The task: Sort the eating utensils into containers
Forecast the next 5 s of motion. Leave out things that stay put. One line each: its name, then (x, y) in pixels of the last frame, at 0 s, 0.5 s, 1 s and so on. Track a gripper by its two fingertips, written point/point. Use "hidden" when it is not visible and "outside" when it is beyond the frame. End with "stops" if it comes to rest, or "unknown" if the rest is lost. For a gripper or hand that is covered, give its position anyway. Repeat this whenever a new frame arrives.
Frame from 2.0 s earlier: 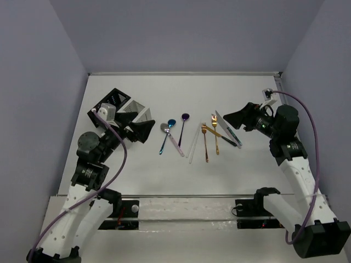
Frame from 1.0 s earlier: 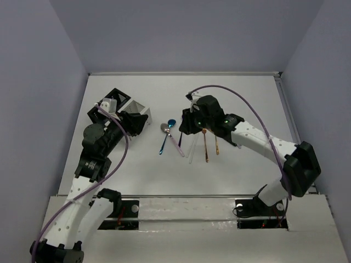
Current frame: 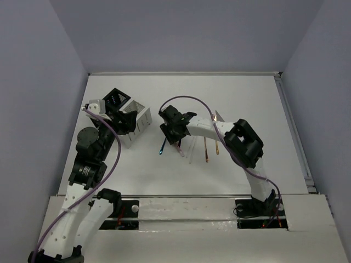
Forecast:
silver spoon with pink handle: (172, 139) (170, 133) (154, 106) (126, 82) (119, 78) (120, 79) (122, 82) hidden (126, 99) stops
robot's left gripper: (122, 111)/(135, 111) (119, 111)/(136, 111) (107, 109)/(128, 107) (101, 111)/(122, 106) (104, 111)/(125, 107) (106, 110)/(126, 107) (105, 110)/(126, 107) (104, 110)/(125, 107) (103, 111)/(124, 108) (106, 111)/(126, 109) (107, 111)/(128, 110)
robot's right gripper: (170, 142)/(176, 139) (174, 138)/(174, 138) (155, 102)/(155, 101) (122, 82)/(123, 82) (113, 76)/(114, 76) (119, 83)/(120, 83) (117, 84)/(123, 83) (114, 93)/(127, 87) (137, 83)/(142, 81) (183, 110)/(190, 109) (185, 124)/(191, 124)

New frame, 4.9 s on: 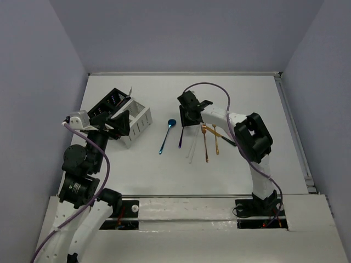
purple spoon: (183, 129) (183, 129) (185, 127) (184, 119) (148, 81) (123, 71) (126, 77) (123, 85) (116, 91) stops
robot's left gripper: (107, 111)/(128, 110) (108, 111)/(128, 110) (108, 111)/(129, 110) (108, 111)/(129, 110) (107, 111)/(128, 110) (107, 111)/(127, 108) (108, 111)/(128, 108) (108, 111)/(128, 108) (105, 111)/(126, 108) (113, 108)/(131, 106) (160, 122)/(172, 121)
robot's right gripper: (185, 124)/(191, 123) (184, 122)/(189, 122) (186, 120)/(186, 120) (184, 111)/(184, 111) (140, 73)/(140, 73) (120, 65)/(120, 65) (123, 71)/(123, 71) (120, 81)/(121, 81) (111, 95)/(122, 88) (133, 84)/(145, 78) (207, 115)/(218, 115)

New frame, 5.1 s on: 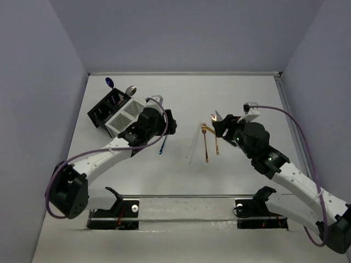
blue spoon: (167, 135) (167, 135) (167, 135) (167, 129) (115, 81) hidden hidden hidden hidden hidden (115, 91)
robot's left gripper: (162, 124)/(174, 124) (162, 126)/(172, 127) (168, 129)/(170, 129) (168, 117)/(169, 117) (115, 75)/(116, 75) (107, 75)/(108, 75) (103, 70)/(103, 70) (104, 77)/(105, 77) (96, 79)/(113, 73) (124, 61)/(139, 57) (195, 130)/(202, 130)
robot's right gripper: (213, 122)/(224, 122) (215, 135)/(226, 135) (213, 136)/(225, 135) (212, 136)/(225, 135) (211, 136)/(224, 135) (210, 138)/(222, 137) (208, 139)/(220, 137) (207, 139)/(221, 136) (207, 139)/(221, 136) (210, 138)/(224, 136) (232, 127)/(247, 129)

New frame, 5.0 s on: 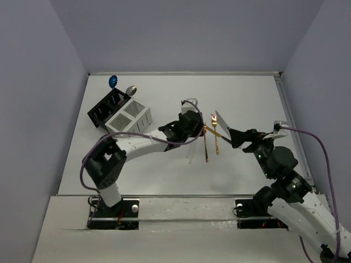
copper fork: (205, 142) (205, 142) (205, 142) (205, 141) (203, 139) (184, 121) (113, 96) (90, 88) (90, 88) (91, 91) (93, 95)
robot's left gripper: (194, 127)/(202, 127) (208, 135)/(213, 135) (204, 138)/(208, 138) (205, 136)/(205, 136) (202, 136)/(203, 136) (193, 116)/(193, 116) (107, 88)/(107, 88) (86, 86)/(86, 86) (87, 82)/(87, 82) (88, 84)/(88, 84) (90, 92)/(91, 92)
robot's right gripper: (230, 128)/(246, 130) (235, 126)/(250, 128) (232, 128)/(247, 129) (230, 129)/(246, 130) (230, 130)/(245, 130) (229, 131)/(244, 131) (229, 131)/(244, 131) (228, 132)/(243, 132) (226, 133)/(241, 132) stops

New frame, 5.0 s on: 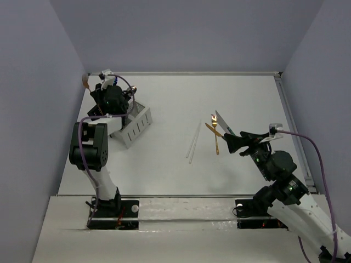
copper fork: (93, 95) hidden (103, 105) (103, 105) (103, 105) (103, 105) (103, 105) (103, 105) (103, 105) (103, 105) hidden
gold fork: (216, 134) (216, 134) (216, 134) (216, 134) (215, 134) (213, 134) (205, 135) (204, 136) (203, 136) (174, 111) (136, 95)
robot's left gripper: (90, 92)/(91, 92) (85, 90)/(90, 87) (146, 78)/(152, 77) (207, 131)/(211, 131) (217, 133)/(219, 133) (212, 133)/(214, 133) (204, 135)/(204, 135) (201, 134)/(203, 134) (202, 133)/(202, 133) (190, 105)/(190, 105) (100, 83)/(100, 83)
robot's right gripper: (225, 133)/(239, 131) (225, 133)/(239, 131) (226, 132)/(241, 132) (241, 127)/(256, 127) (240, 129)/(254, 129) (239, 129)/(253, 129) (239, 129)/(253, 129) (236, 130)/(251, 130) (236, 129)/(250, 129) (230, 129)/(245, 129) (226, 132)/(240, 131)

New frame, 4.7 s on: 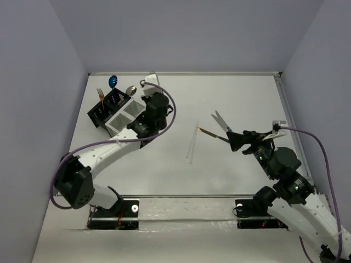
gold fork: (158, 98) (120, 93) (88, 90) (90, 93) (93, 97) (99, 101) hidden (101, 103) stops
robot's left gripper: (156, 93)/(156, 93) (83, 82)/(83, 82) (86, 88)/(86, 87) (88, 90)/(88, 90) (90, 95)/(90, 95) (89, 100)/(97, 97) (98, 80)/(117, 70) (101, 103)/(123, 98) (112, 116)/(133, 116) (110, 118)/(131, 120) (113, 119)/(133, 121)
robot's right gripper: (227, 131)/(242, 130) (225, 132)/(239, 131) (224, 133)/(238, 132) (223, 131)/(237, 130) (221, 132)/(235, 131) (218, 133)/(233, 132) (214, 134)/(229, 133) (213, 136)/(229, 137) (214, 135)/(228, 136) (200, 140)/(209, 140) (194, 138)/(200, 138)

